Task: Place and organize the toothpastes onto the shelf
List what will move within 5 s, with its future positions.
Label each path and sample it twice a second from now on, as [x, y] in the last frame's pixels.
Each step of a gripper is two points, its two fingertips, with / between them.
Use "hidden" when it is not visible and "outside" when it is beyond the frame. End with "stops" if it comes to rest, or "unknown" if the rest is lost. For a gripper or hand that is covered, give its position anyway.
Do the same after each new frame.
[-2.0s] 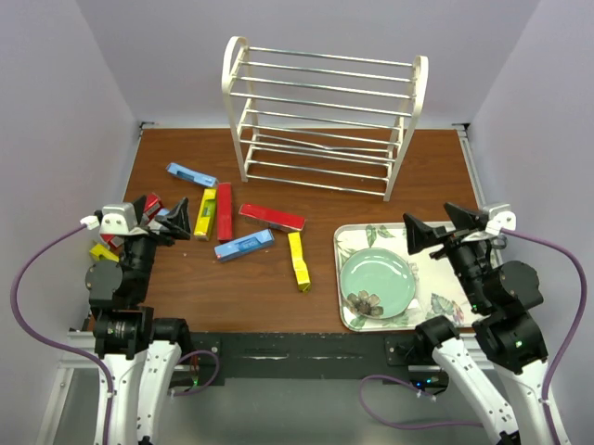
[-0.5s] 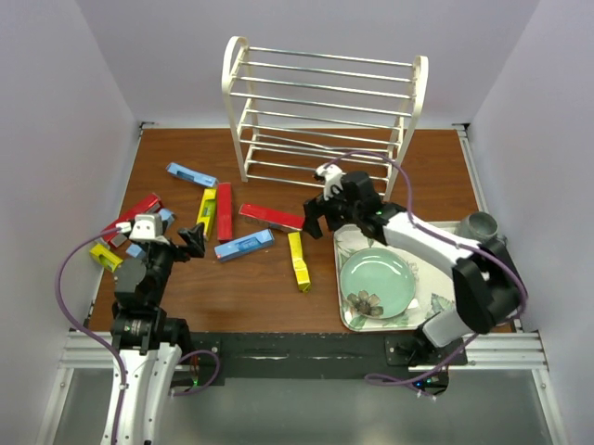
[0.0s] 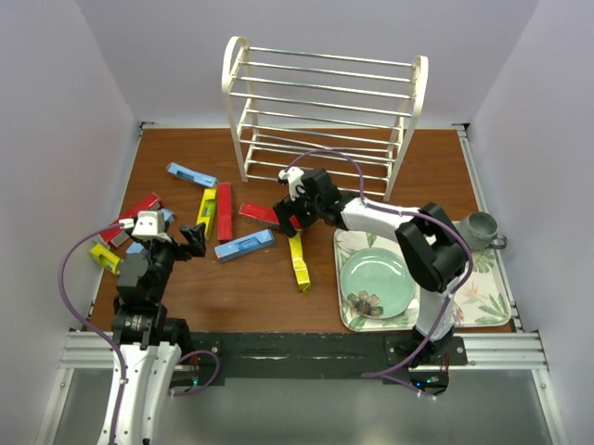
red toothpaste box: [272, 218] [268, 224] [269, 225] [269, 224] [269, 224] [270, 224] [271, 223] [272, 222] [272, 221] [283, 218] [325, 189]
robot's left gripper: [169, 222]/[203, 223] [169, 222]/[203, 223] [170, 222]/[204, 223] [172, 222]/[205, 223] [173, 222]/[207, 224] [174, 222]/[208, 224] [175, 222]/[208, 224] [176, 222]/[209, 225] [177, 222]/[210, 225] [178, 222]/[211, 225] [183, 222]/[216, 227]
robot's right gripper: [281, 229]/[301, 211] [271, 257]/[290, 238] [275, 244]/[294, 229] [280, 241]/[296, 227] [281, 241]/[295, 227] [280, 245]/[299, 227] [287, 239]/[305, 224] [288, 237]/[305, 222] [289, 242]/[302, 229] [298, 241]/[308, 233] [328, 212]/[341, 210]

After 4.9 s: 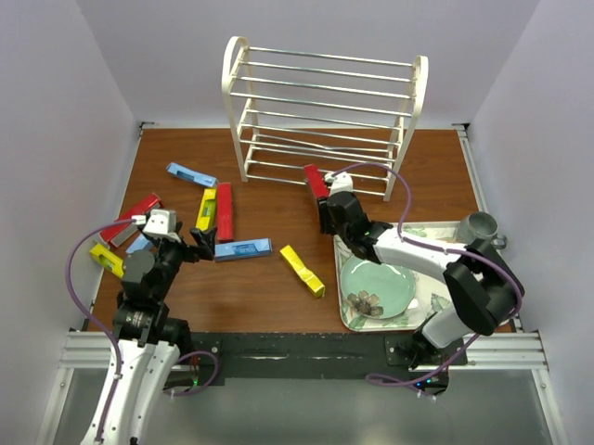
red toothpaste box: [320, 192] [348, 174] [352, 161] [356, 165] stops
robot's left gripper: [182, 222]/[215, 227] [192, 223]/[224, 230] [199, 225]/[230, 233] [201, 226]/[231, 234] [201, 226]/[232, 235] [201, 226]/[232, 235] [202, 226]/[232, 235] [201, 226]/[232, 235] [206, 238]/[235, 234] [212, 236]/[241, 229] [219, 231]/[241, 228]
robot's right gripper: [322, 216]/[335, 213] [342, 198]/[355, 199] [344, 182]/[357, 184] [348, 183]/[360, 184] [349, 179]/[361, 180] [348, 180]/[361, 181] [341, 178]/[366, 180] [339, 179]/[369, 180] [345, 204]/[374, 202] [345, 220]/[374, 215] [345, 222]/[374, 218]

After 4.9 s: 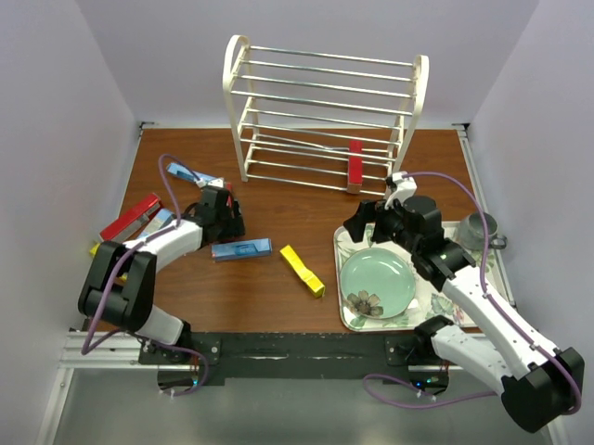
red toothpaste box: [226, 211] [228, 213] [264, 214] [283, 232] [299, 254] [303, 261] [303, 257] [308, 219] [311, 186] [311, 164] [309, 159]
robot's left gripper: [219, 233]/[241, 229] [224, 227]/[237, 226] [248, 224]/[259, 229] [283, 257]/[287, 269] [286, 260]/[287, 274] [286, 259]/[286, 274] [279, 248]/[283, 275] [217, 216]/[248, 235] [182, 229]/[219, 230] [175, 229]/[213, 227] [176, 229]/[213, 227]
robot's right gripper: [345, 223]/[374, 217] [345, 222]/[373, 218] [342, 221]/[370, 210] [337, 247]/[352, 218] [327, 273]/[331, 241] [325, 273]/[326, 253] [326, 269]/[327, 257] [326, 238]/[334, 230] [315, 204]/[327, 202] [305, 183]/[316, 185] [301, 179]/[312, 181]

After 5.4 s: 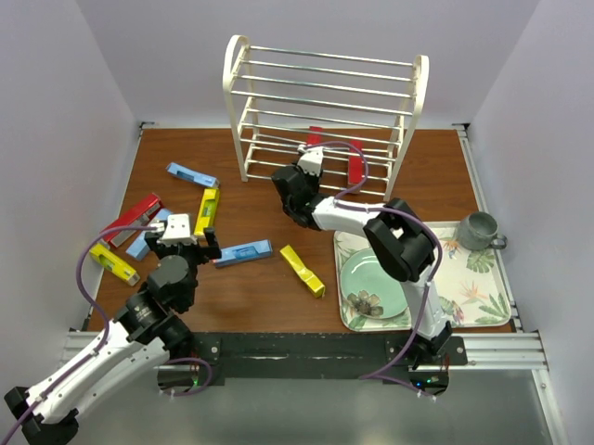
red toothpaste box: [312, 155] [317, 153] [320, 157] [321, 163] [320, 163] [317, 163] stops
robot's left gripper: [175, 228]/[212, 226] [177, 228]/[214, 226] [181, 228]/[217, 228] [182, 228]/[218, 228] [182, 228]/[218, 228] [183, 228]/[219, 228] [183, 228]/[219, 229] [184, 228]/[220, 228] [186, 228]/[222, 229] [196, 224]/[231, 222] [167, 223]/[195, 204]
robot's right gripper: [304, 174]/[314, 176] [308, 170]/[318, 173] [312, 175]/[322, 177] [308, 174]/[323, 178] [308, 175]/[319, 178] [307, 175]/[318, 177] [303, 173]/[318, 175] [300, 175]/[325, 178] [302, 182]/[334, 180] [333, 212]/[366, 203] [329, 236]/[358, 222]

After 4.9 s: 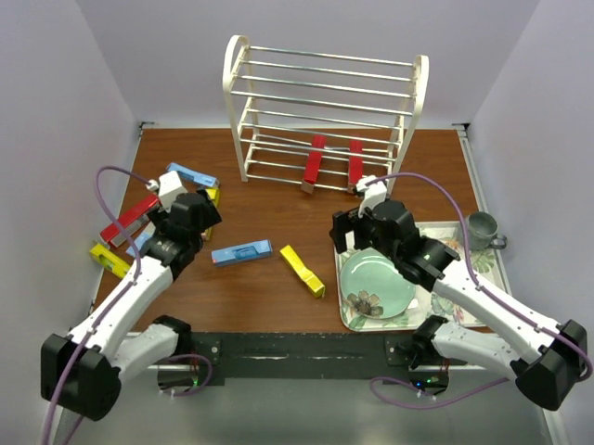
red toothpaste box: [131, 221] [131, 221] [131, 221] [131, 218] [139, 213] [156, 189] [226, 197] [279, 224] [307, 239] [314, 241] [316, 239]
robot's left gripper: [175, 222]/[206, 208] [139, 228]/[153, 199] [137, 222]/[146, 195] [145, 226]/[150, 204] [150, 217]/[155, 206] [158, 194]/[170, 187] [224, 215]/[237, 216] [276, 243]/[287, 251] [293, 258]/[302, 269] [295, 256]/[304, 267] [281, 246]/[302, 272]
robot's right gripper: [331, 232]/[361, 219] [325, 249]/[352, 233] [328, 247]/[355, 230] [329, 247]/[357, 230] [329, 246]/[356, 230] [328, 247]/[356, 231] [321, 244]/[348, 236] [322, 223]/[342, 230] [321, 219]/[337, 232] [324, 223]/[331, 231] [334, 220]/[339, 229]

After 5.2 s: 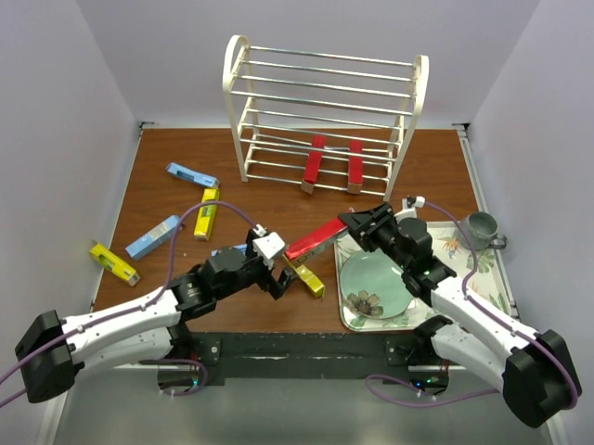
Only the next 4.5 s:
red toothpaste box: [317, 238] [316, 239] [313, 233] [291, 221] [260, 201] [264, 171] [273, 157] stops
robot's left gripper: [277, 249]/[298, 275] [280, 239]/[300, 264] [295, 246]/[303, 257] [277, 237]/[287, 245] [239, 224]/[251, 227] [254, 188]/[265, 190] [264, 172]/[275, 173] stops
robot's right gripper: [340, 216]/[344, 225] [339, 216]/[343, 225] [338, 215]/[342, 224] [337, 213]/[350, 231] [348, 212]/[370, 223] [360, 217]/[387, 223] [366, 219]/[396, 219] stops

